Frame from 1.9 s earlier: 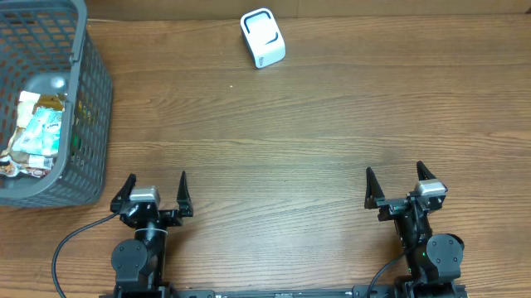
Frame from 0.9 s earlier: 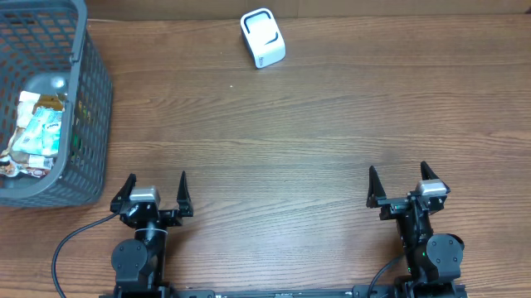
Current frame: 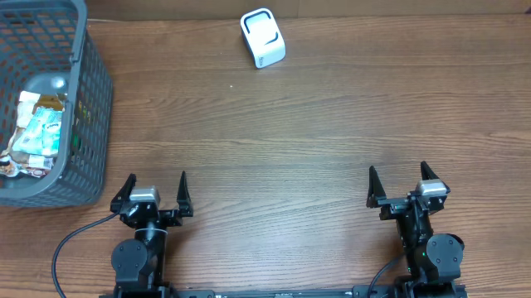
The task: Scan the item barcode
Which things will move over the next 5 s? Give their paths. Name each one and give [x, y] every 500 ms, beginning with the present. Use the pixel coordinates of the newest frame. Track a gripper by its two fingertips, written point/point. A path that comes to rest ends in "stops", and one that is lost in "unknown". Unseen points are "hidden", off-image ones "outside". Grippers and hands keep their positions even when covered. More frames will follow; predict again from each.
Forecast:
robot's left gripper: [136, 175]/[181, 173] [136, 175]/[181, 173] [136, 175]/[180, 173] [136, 175]/[181, 173] [136, 175]/[181, 173] [161, 161]/[206, 178] [144, 178]/[200, 213] [127, 188]/[191, 228] [159, 133]/[206, 150] [148, 123]/[195, 122] [70, 135]/[120, 110]

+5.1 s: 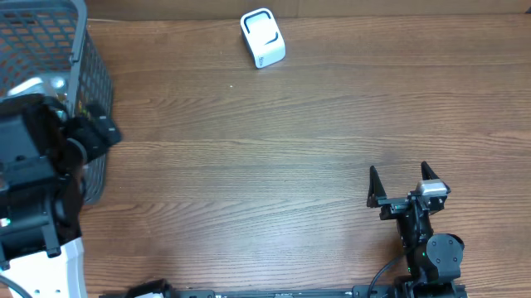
green-lidded jar: hidden hidden [71, 143] [71, 143] hidden hidden hidden hidden hidden [35, 124] [25, 97]
robot's left gripper: [50, 142]/[99, 113] [0, 168]/[46, 129] [1, 168]/[40, 131] [15, 164]/[51, 132] [41, 157]/[75, 132] [51, 154]/[84, 131] [51, 152]/[83, 131] [57, 153]/[81, 136] [58, 154]/[78, 140] [6, 125]/[29, 108] outside/[13, 79]

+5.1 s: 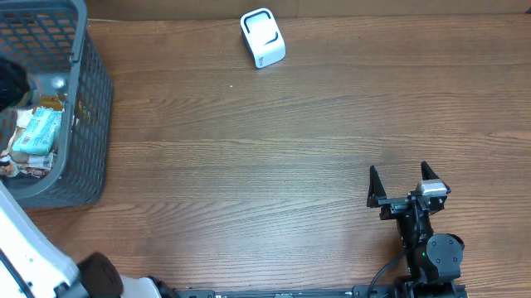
green-lidded jar: [23, 91] [121, 85] [214, 90] [252, 105] [277, 124] [299, 139] [306, 142] [311, 146] stops
robot's left gripper: outside/[19, 74] [97, 83]/[126, 72] [196, 78]/[223, 73] [244, 93]/[269, 90] [265, 114]/[290, 114] [290, 130]/[313, 129] [295, 134]/[318, 132] [301, 137]/[324, 136] [297, 141]/[330, 141] [295, 142]/[326, 143] [289, 132]/[319, 133]

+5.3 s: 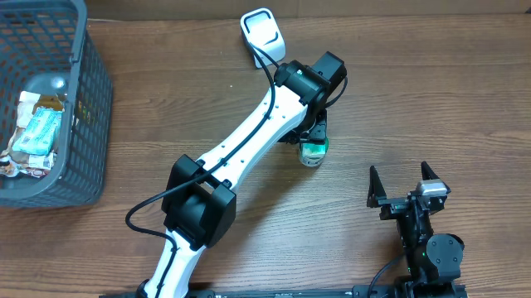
small teal tissue pack: [313, 147] [312, 149] [307, 150] [271, 152] hidden hidden hidden [229, 176] [229, 176] [231, 176] [240, 175]
robot's left gripper: [289, 139]/[313, 140] [303, 142]/[308, 142] [299, 141]/[299, 141] [263, 141]/[263, 142] [241, 155]/[241, 156] [232, 174]/[232, 174] [224, 175]/[234, 178] [224, 164]/[239, 164] [217, 168]/[235, 168] [205, 175]/[212, 174] [223, 173]/[224, 173]

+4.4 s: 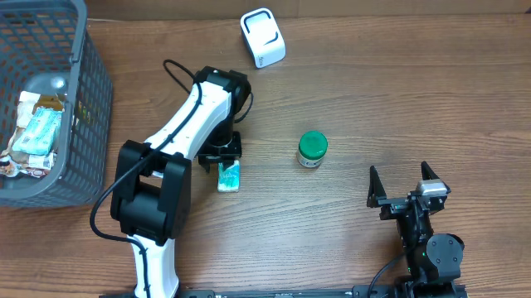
small teal tissue pack: [229, 176] [238, 175] [247, 178] [260, 183] [283, 186] stops
robot's left gripper: [208, 171]/[218, 171] [215, 176]/[217, 176] [237, 172]/[242, 171] [241, 183]/[246, 183] [268, 181]/[271, 181] [264, 163]/[264, 163] [180, 66]/[191, 64] [51, 50]/[85, 36] [10, 71]/[45, 52] [35, 89]/[65, 72] [56, 103]/[80, 89]

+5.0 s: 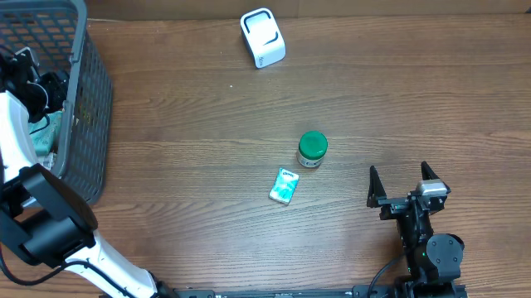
yellow bottle with silver cap: [68, 98] [45, 70] [38, 52] [95, 74] [170, 105] [232, 149] hidden hidden hidden [263, 151] [263, 151]
robot's left gripper: [56, 103]/[80, 89] [61, 98]/[71, 93] outside [32, 67]/[46, 59] [153, 99]/[166, 96] [230, 144]/[241, 144] [251, 148]/[262, 149] [253, 145]/[265, 145] [247, 146]/[274, 143] [239, 120]/[276, 124] [166, 97]/[205, 106]

